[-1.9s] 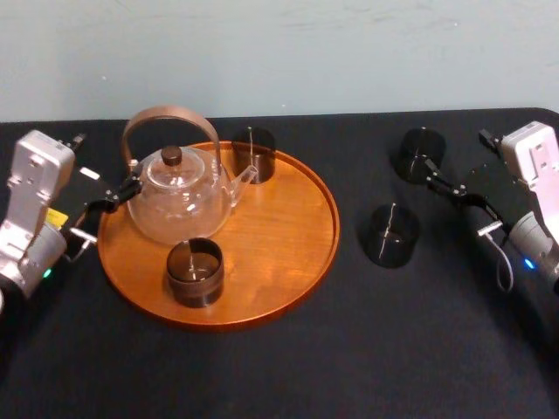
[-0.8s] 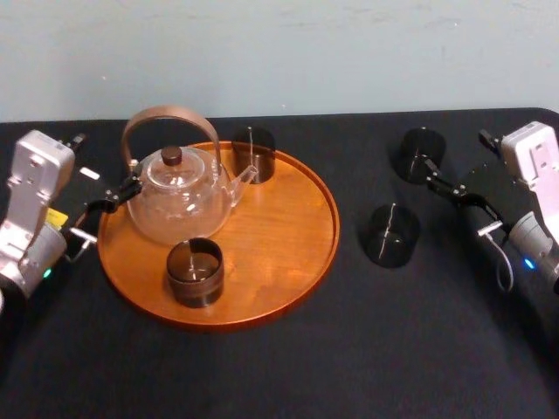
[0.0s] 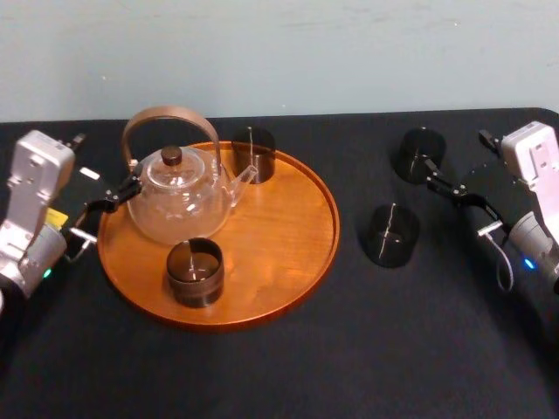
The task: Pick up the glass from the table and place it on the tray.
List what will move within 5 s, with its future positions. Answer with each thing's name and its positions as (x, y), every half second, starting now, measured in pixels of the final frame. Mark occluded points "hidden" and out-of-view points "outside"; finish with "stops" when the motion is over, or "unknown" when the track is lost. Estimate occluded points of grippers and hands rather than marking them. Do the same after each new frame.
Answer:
robot's right gripper: (459, 155) (455, 158) (456, 168) (439, 198) (419, 225) (415, 234) (414, 237) (410, 236) (399, 230) (391, 229) (391, 228)

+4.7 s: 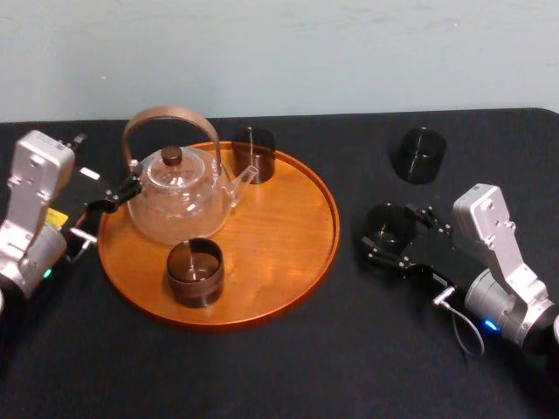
smoky drinking glass: (389, 236) (379, 227) (370, 217) (340, 212) (297, 208) (273, 226) (267, 241) (263, 246) (259, 251) (257, 255) (257, 257)
robot's right gripper: (391, 229) (391, 228) (380, 216) (345, 195) (302, 200) (277, 218) (271, 231) (268, 236) (262, 242) (260, 247) (261, 247)

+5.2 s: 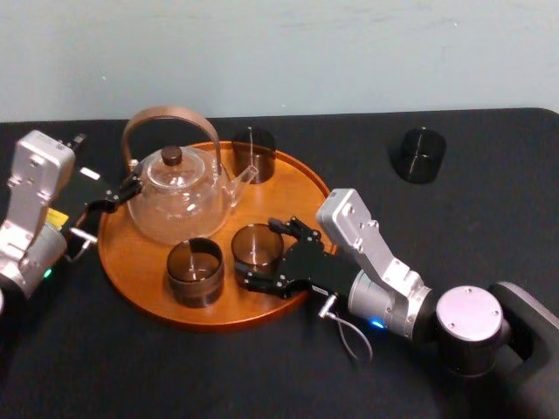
robot's right gripper: (261, 247) (262, 248) (287, 258) (314, 262) (342, 254) (378, 234) (417, 211) (449, 187) (457, 168) (438, 160) (434, 154)

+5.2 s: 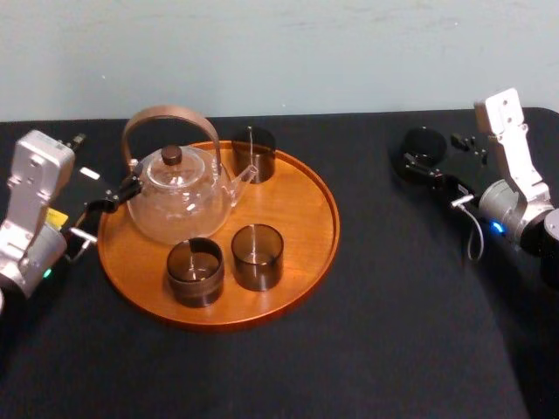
robot's right gripper: (433, 152) (426, 145) (425, 142) (424, 142) (421, 142) (419, 143) (420, 140) (418, 144) (416, 142) (422, 143) (438, 146)

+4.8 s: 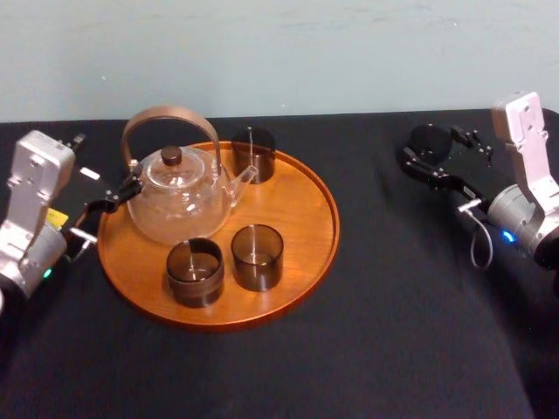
smoky drinking glass: (427, 152) (427, 152) (427, 152) (428, 152) (428, 152) (427, 152) (427, 152) (425, 150) (394, 146) (363, 144) (337, 152)
robot's right gripper: (434, 146) (445, 149) (448, 150) (440, 146) (431, 146) (429, 144) (429, 144) (426, 142) (401, 132) (363, 137) (332, 146)

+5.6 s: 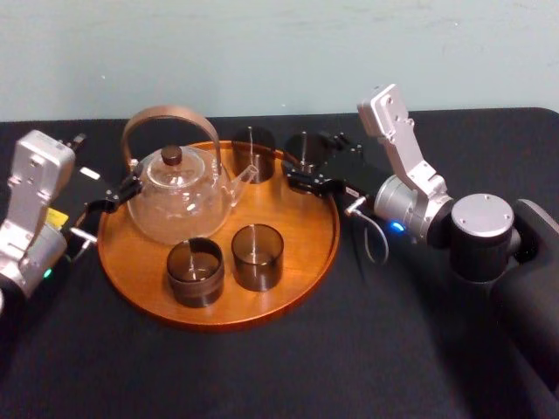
smoky drinking glass: (306, 162) (298, 171) (290, 179) (284, 186) stops
robot's right gripper: (307, 154) (291, 165) (289, 175) (286, 179) (286, 182) (289, 184) (306, 188) (342, 179) (408, 143) (421, 137) (420, 137)

